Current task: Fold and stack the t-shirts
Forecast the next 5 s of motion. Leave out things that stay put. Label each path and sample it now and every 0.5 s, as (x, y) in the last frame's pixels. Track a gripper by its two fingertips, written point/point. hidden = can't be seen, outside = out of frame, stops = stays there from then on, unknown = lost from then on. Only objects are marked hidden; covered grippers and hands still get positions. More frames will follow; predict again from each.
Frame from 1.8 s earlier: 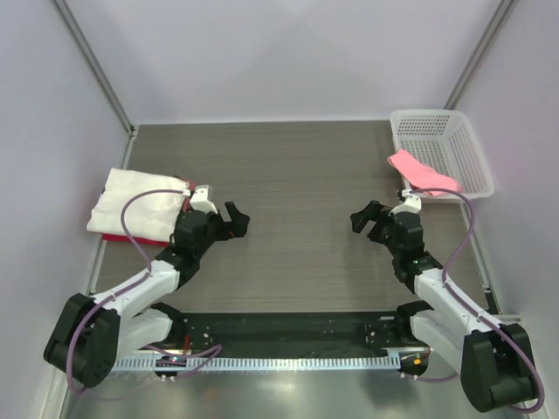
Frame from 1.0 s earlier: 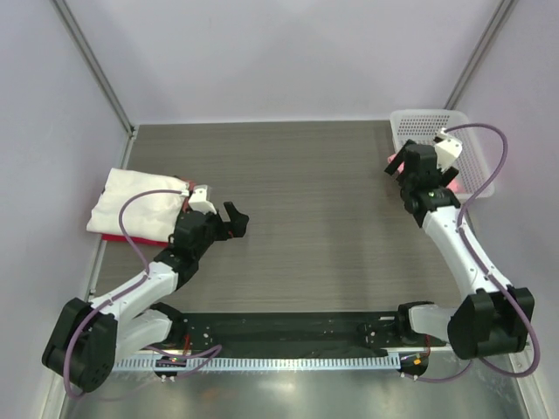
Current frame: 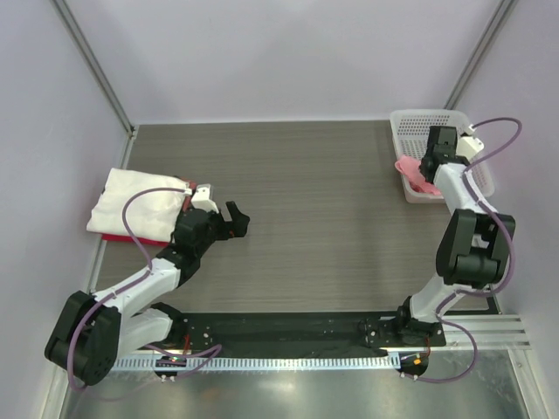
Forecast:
pink t-shirt: (422, 176) (387, 117) (281, 165) (274, 205) (271, 225) (271, 224) (273, 222) (283, 187) (270, 197) (264, 214) (282, 209)
robot's left gripper: (222, 218)/(248, 217) (222, 218)/(248, 216) (221, 219)/(247, 217) (218, 218)/(245, 215) (218, 230)/(243, 221) (216, 241)/(237, 228) (221, 219)/(221, 219) (197, 169)/(197, 169) (164, 170)/(165, 170) (152, 155)/(152, 155) (207, 154)/(233, 139)
robot's right gripper: (434, 175)/(434, 175) (377, 67)/(377, 67) (324, 116)/(350, 128) (312, 219)/(332, 222) (278, 232)/(298, 230) (287, 230)/(287, 230) (306, 211)/(306, 211) (372, 162)/(372, 162) (374, 176)/(375, 176) (361, 168)/(362, 168) (331, 155)/(353, 163)

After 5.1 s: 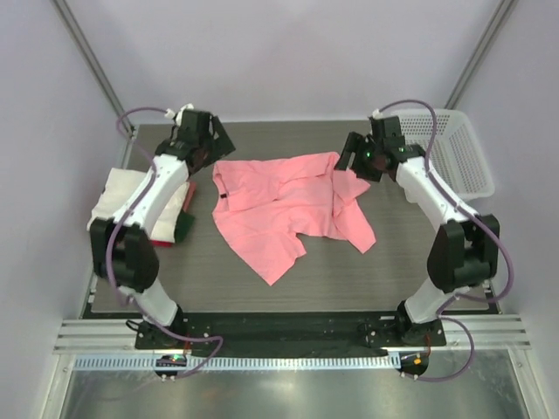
pink t-shirt: (287, 206) (287, 206) (287, 206) (287, 206) (287, 204) (286, 203) (286, 203) (286, 199) (279, 183) (266, 158) (261, 184)
robot's left gripper: (204, 163)/(230, 148) (205, 215)/(227, 198) (240, 268)/(262, 259) (259, 280)/(279, 276) (263, 263)/(263, 263) (249, 249)/(249, 249) (242, 246)/(242, 246) (233, 241)/(233, 241) (202, 175)/(202, 175) (153, 96)/(153, 96) (95, 95)/(95, 95)
robot's right gripper: (335, 168)/(356, 176) (354, 228)/(367, 232) (356, 243)/(369, 248) (357, 241)/(371, 246) (357, 243)/(371, 248) (351, 247)/(364, 249) (357, 248)/(368, 250) (358, 235)/(358, 235) (381, 161)/(381, 161) (395, 100)/(395, 100) (458, 128)/(458, 128)

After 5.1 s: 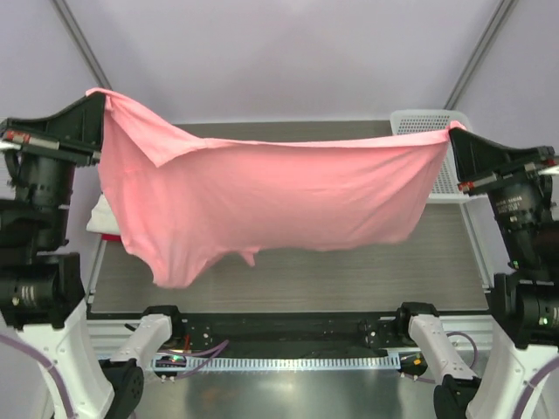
pink t-shirt: (260, 190) (279, 169) (265, 95) (295, 153) (291, 184) (294, 197) (295, 200) (297, 186) stops
robot's left gripper: (102, 86)/(102, 86) (181, 60)/(181, 60) (167, 14)/(167, 14) (226, 162)/(226, 162) (213, 218)/(213, 218) (216, 233)/(216, 233) (225, 238)/(225, 238) (218, 192)/(218, 192) (216, 179)/(216, 179) (224, 174)/(224, 174) (229, 159)/(234, 157)
robot's right gripper: (455, 123)/(455, 123) (390, 110)/(390, 110) (396, 64)/(396, 64) (373, 173)/(373, 173) (380, 215)/(380, 215) (390, 239)/(390, 239) (394, 246)/(394, 246) (390, 236)/(390, 236) (390, 223)/(390, 223) (393, 208)/(394, 208) (384, 193)/(391, 201)

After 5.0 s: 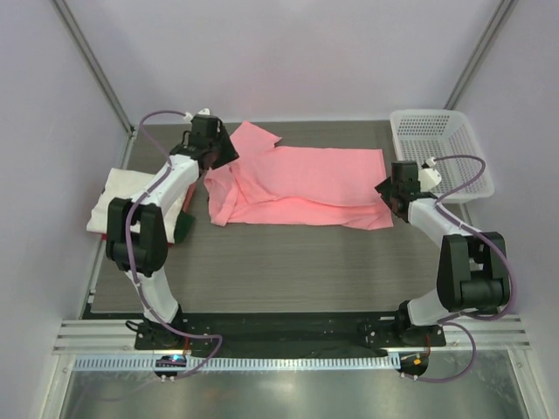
pink t-shirt: (296, 182) (297, 182) (297, 182) (297, 182) (299, 182) (305, 186) (305, 191) stops
robot's left gripper: (227, 160)/(237, 155) (217, 183)/(235, 174) (213, 212)/(230, 201) (212, 223)/(228, 214) (218, 229)/(234, 223) (205, 219)/(205, 219) (180, 226)/(195, 218) (219, 243)/(231, 232) (229, 237)/(237, 226) (225, 237)/(231, 228) (218, 239)/(225, 229)
robot's right gripper: (382, 189)/(392, 202) (389, 212)/(397, 226) (385, 220)/(389, 228) (393, 221)/(393, 221) (393, 226)/(393, 226) (404, 227)/(404, 227) (407, 231)/(407, 231) stops

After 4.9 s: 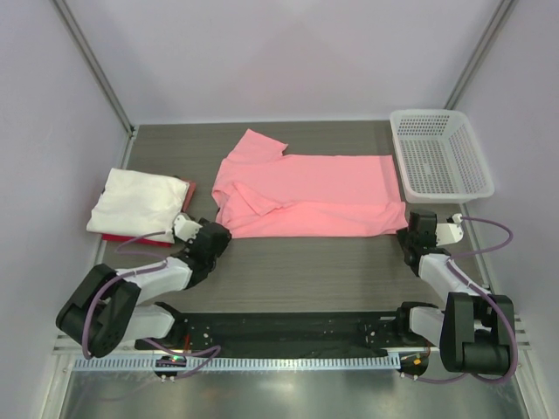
pink t-shirt: (305, 191) (305, 191) (304, 186) (299, 177) (291, 183) (287, 181) (287, 122) (288, 146) (291, 192) (294, 210) (295, 211)
robot's left gripper: (219, 239)/(226, 229) (221, 231)/(225, 225) (216, 221)/(216, 220) (196, 150)/(197, 150) (180, 160)/(181, 160) (169, 114)/(170, 114) (181, 75)/(181, 74) (199, 163)/(199, 163) (207, 236)/(208, 236) (177, 254)/(193, 234) (185, 214)/(208, 195)
robot's right gripper: (404, 233)/(405, 233) (404, 234)/(404, 234) (404, 232)/(404, 232) (419, 165)/(419, 165) (428, 168)/(428, 168) (424, 128)/(424, 128) (405, 79)/(405, 79) (380, 163)/(380, 163) (385, 232)/(386, 232) (402, 232)/(411, 247) (386, 200)/(395, 206)

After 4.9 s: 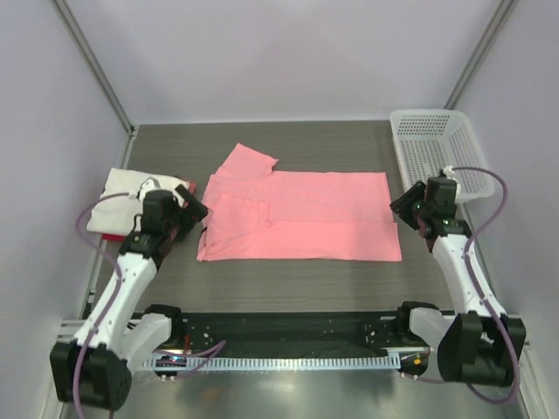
robot's left gripper: (182, 226)/(205, 207) (202, 181)/(224, 164) (216, 151)/(235, 138) (224, 153)/(242, 141) (234, 152)/(248, 145) (245, 149)/(245, 149) (219, 156)/(220, 156) (217, 156)/(217, 156) (217, 156)/(218, 156) (222, 154)/(222, 154) (226, 142)/(226, 142)
robot's right gripper: (391, 205)/(400, 212) (375, 177)/(386, 182) (373, 174)/(385, 178) (372, 172)/(383, 176) (376, 174)/(382, 176) (376, 174)/(381, 176) (366, 171)/(381, 177) (365, 168)/(382, 174) (366, 165)/(382, 171) (375, 169)/(375, 169) (376, 164)/(376, 164)

